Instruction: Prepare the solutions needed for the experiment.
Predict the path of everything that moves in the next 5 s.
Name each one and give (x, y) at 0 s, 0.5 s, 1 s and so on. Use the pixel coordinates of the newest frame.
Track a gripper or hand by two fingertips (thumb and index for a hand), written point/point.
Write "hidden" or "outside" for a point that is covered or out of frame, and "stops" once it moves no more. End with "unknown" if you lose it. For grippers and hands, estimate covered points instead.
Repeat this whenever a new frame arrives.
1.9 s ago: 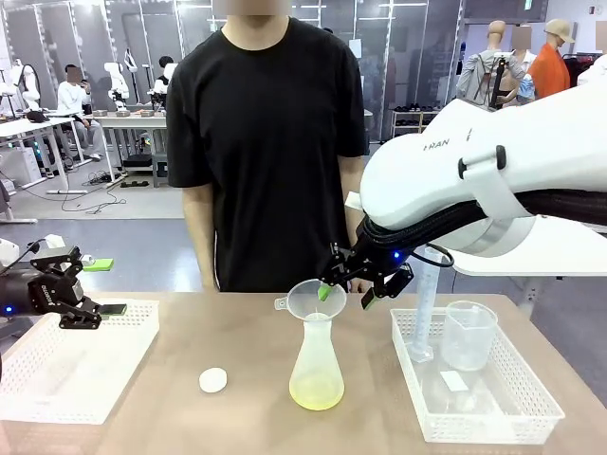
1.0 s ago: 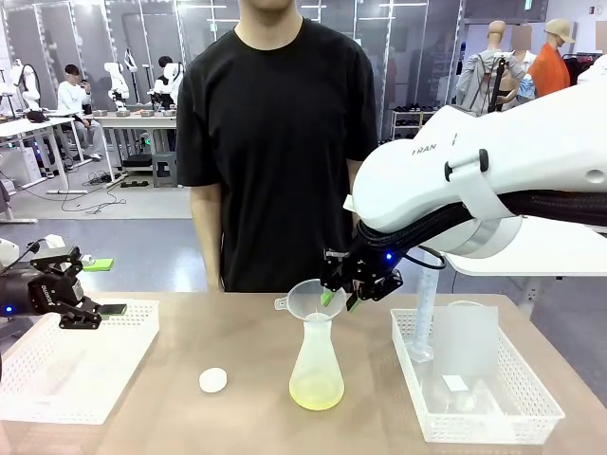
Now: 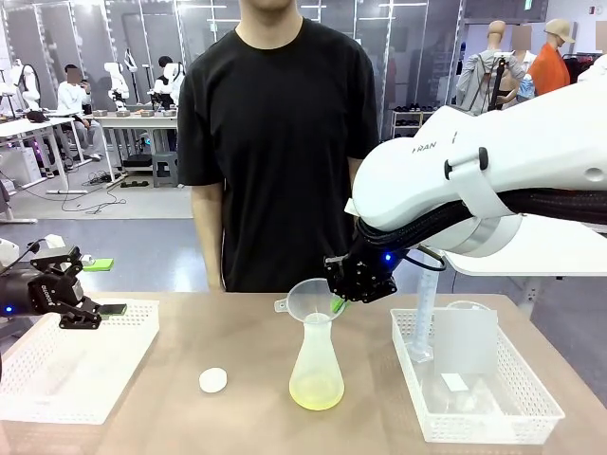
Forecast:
clear plastic funnel: (314, 309) (313, 310) (309, 302) (305, 284) (309, 274) (331, 267) (374, 260) (454, 260) (471, 269) (471, 310) (471, 352)
conical flask with yellow liquid: (317, 364) (317, 364) (317, 364) (317, 364) (317, 364) (317, 364) (317, 364) (317, 364) (315, 360) (305, 340) (296, 321)
hand on the right: (358, 291)/(365, 299) (358, 291)/(365, 299) (358, 291)/(366, 299) (359, 291)/(367, 299) (359, 291)/(367, 299) (360, 291)/(367, 299) (359, 291)/(366, 298) (332, 275)/(339, 290) (311, 308)/(333, 341) (305, 290)/(312, 321) (299, 272)/(291, 301)
robot's right gripper: (336, 309)/(334, 308) (335, 311)/(334, 310) (332, 301)/(330, 301) (328, 283)/(327, 283) (334, 275)/(332, 275) (342, 269)/(340, 269) (404, 258)/(402, 258) (482, 260)/(480, 259) (494, 263)/(493, 262) (510, 320)/(508, 319) (505, 360)/(501, 358)

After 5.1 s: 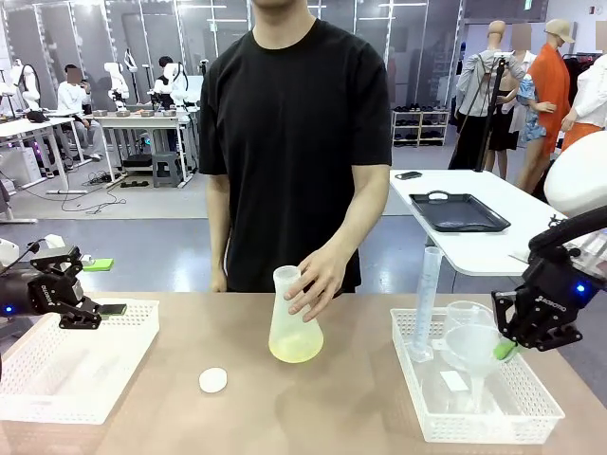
clear plastic funnel: (471, 360) (465, 374) stops
conical flask with yellow liquid: (294, 317) (288, 306) (300, 300) (297, 294) (295, 289) (294, 287) (297, 289) (300, 291) (297, 292) (290, 307) (276, 356)
white screw cap: (213, 380) (213, 380) (227, 356) (251, 313) (276, 270) (291, 245) (293, 248) (295, 251) (293, 251) (289, 265) (274, 315)
hand on the left: (227, 300)/(221, 316) (218, 301)/(199, 311) (238, 351)/(224, 362) (262, 300)/(248, 319) (286, 249)/(272, 275) (298, 220)/(286, 248) (294, 224)/(284, 243) (290, 227)/(282, 239) (294, 238)/(290, 253) (290, 256)/(287, 270) (281, 302)/(266, 319)
hand on the right: (298, 268)/(286, 297) (296, 260)/(286, 287) (303, 253)/(302, 279) (300, 249)/(298, 272) (297, 244)/(294, 266) (297, 242)/(293, 264) (300, 244)/(296, 266) (302, 246)/(299, 268) (300, 245)/(296, 268) (303, 250)/(300, 271) (331, 266)/(333, 276)
robot's right gripper: (505, 362)/(495, 357) (502, 367)/(482, 358) (503, 368)/(482, 358) (502, 368)/(482, 358) (487, 347)/(468, 335) (468, 310)/(458, 290) (478, 269)/(473, 229) (466, 264)/(467, 218) stops

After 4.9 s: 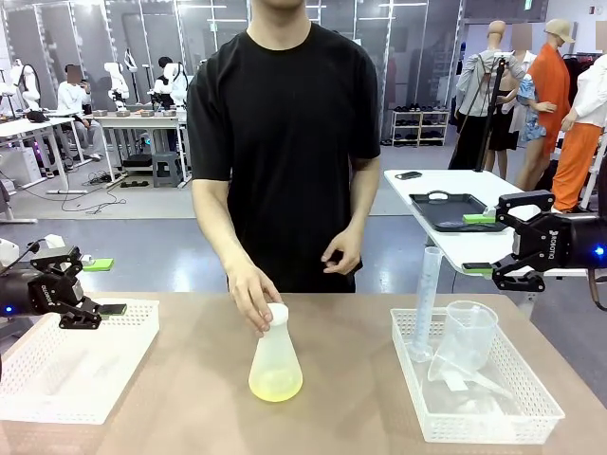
clear plastic funnel: (463, 376) (463, 376) (463, 376) (463, 376) (463, 376) (463, 376) (463, 376) (459, 360) (451, 299) (452, 247) (458, 219)
white perforated basket: (475, 376) (475, 376) (475, 376) (475, 376) (475, 376) (475, 376) (475, 376) (469, 359) (456, 292) (453, 239) (460, 213)
clear graduated cylinder: (426, 304) (426, 304) (426, 304) (426, 304) (426, 304) (426, 304) (426, 304) (424, 291) (423, 243) (426, 206) (432, 189)
clear plastic beaker: (469, 336) (469, 336) (469, 336) (469, 336) (469, 336) (469, 336) (469, 336) (466, 322) (458, 267) (455, 224) (457, 203)
hand on the left: (282, 303)/(270, 319) (270, 298)/(247, 316) (229, 291)/(218, 305) (217, 292)/(210, 307) (275, 284)/(269, 294) (373, 306)/(368, 315) (451, 364)/(456, 386) (457, 372)/(468, 395) (443, 299)/(449, 310) (444, 243)/(448, 251) (454, 216)/(457, 225)
hand on the right: (322, 260)/(325, 271) (353, 285)/(355, 290) (345, 282)/(347, 288) (343, 275)/(345, 282) (358, 261)/(358, 268) (385, 256)/(381, 263) (408, 280)/(416, 285) (417, 293)/(437, 301) (420, 246)/(435, 257) (422, 208)/(436, 218) (426, 191)/(439, 197)
robot's left gripper: (113, 268)/(125, 307) (113, 268)/(125, 307) (113, 268)/(125, 307) (119, 265)/(131, 304) (155, 257)/(167, 292) (198, 256)/(208, 289) (198, 258)/(207, 290) (213, 258)/(225, 287) (244, 263)/(256, 281) (246, 266)/(259, 281) (251, 283)/(263, 285)

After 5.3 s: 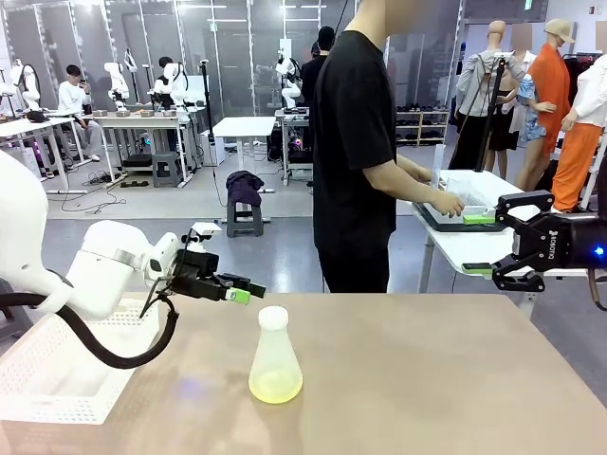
hand on the left: (460, 200)/(463, 209) (454, 205)/(459, 214) (449, 208)/(453, 216) (452, 207)/(454, 216) (471, 205)/(473, 214) (476, 206)/(478, 215) stops
robot's left gripper: (251, 299)/(266, 291) (249, 302)/(265, 293) (250, 318)/(269, 299) (242, 342)/(269, 317) (245, 343)/(273, 318) (253, 343)/(283, 319) (256, 343)/(289, 321) (266, 340)/(300, 320) (273, 345)/(306, 326) (273, 348)/(305, 328) (282, 350)/(301, 337)

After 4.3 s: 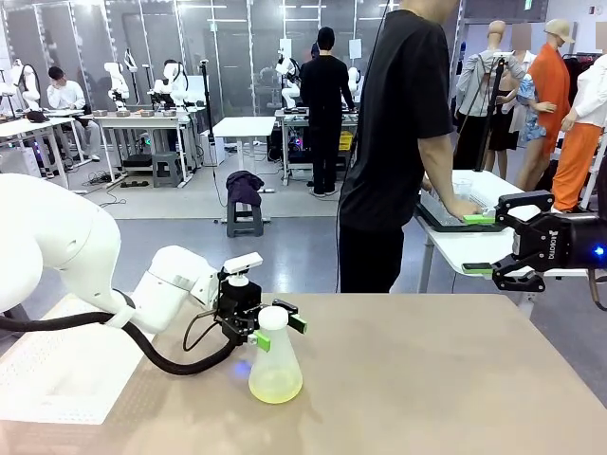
conical flask with yellow liquid: (275, 358) (275, 357) (275, 355) (272, 349) (252, 326) (191, 293) (112, 287) (54, 305) (41, 319) (56, 327) (71, 332)
white screw cap: (273, 318) (272, 316) (272, 315) (268, 308) (247, 283) (181, 249) (96, 243) (32, 262) (17, 278) (36, 287) (55, 293)
robot's left gripper: (273, 347)/(306, 328) (278, 350)/(303, 334) (289, 346)/(298, 340) (287, 341)/(296, 335) (271, 313)/(281, 307) (209, 276)/(219, 270) (112, 260)/(122, 252) (46, 277)/(54, 269) (49, 298)/(56, 290) (68, 305)/(76, 297) (90, 314)/(97, 306)

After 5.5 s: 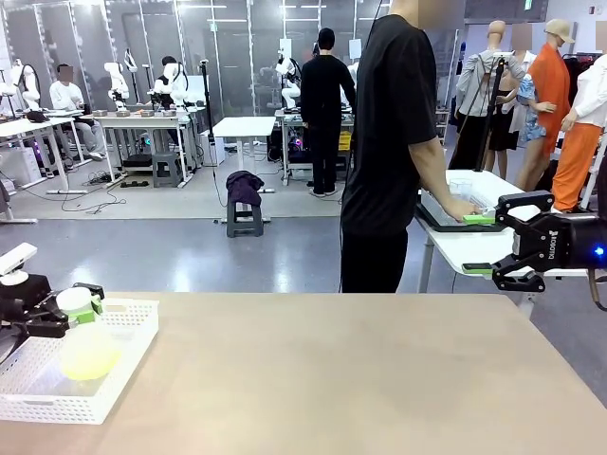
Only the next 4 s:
robot's left gripper: (99, 319)/(107, 310) (88, 330)/(111, 306) (74, 332)/(103, 303) (63, 337)/(92, 308) (64, 337)/(92, 309) (42, 334)/(71, 308) (15, 301)/(52, 297) (24, 271)/(49, 299) (1, 266)/(28, 306)

